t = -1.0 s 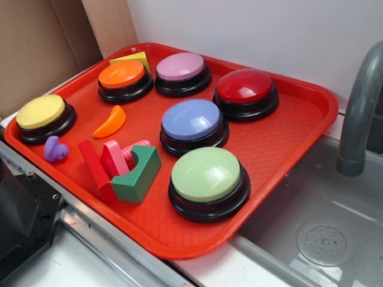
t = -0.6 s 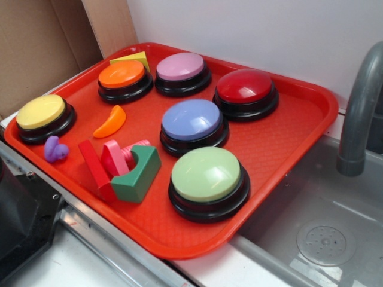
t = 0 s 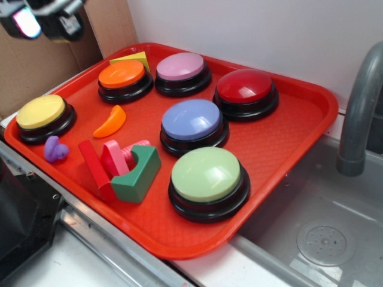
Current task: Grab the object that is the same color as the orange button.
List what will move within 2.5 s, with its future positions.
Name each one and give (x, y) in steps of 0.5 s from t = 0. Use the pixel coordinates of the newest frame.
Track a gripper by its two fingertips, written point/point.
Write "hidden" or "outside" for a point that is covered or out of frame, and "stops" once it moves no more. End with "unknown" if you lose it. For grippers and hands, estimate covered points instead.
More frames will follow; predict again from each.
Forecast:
orange toy fruit slice: (111, 122) (111, 122) (112, 123) (113, 123) (113, 125) (104, 114)
robot's right gripper: (42, 38)/(76, 37) (79, 82)/(118, 83) (99, 116)/(138, 117) (105, 126)/(142, 126) (112, 129)/(133, 127) (105, 105)/(126, 104)

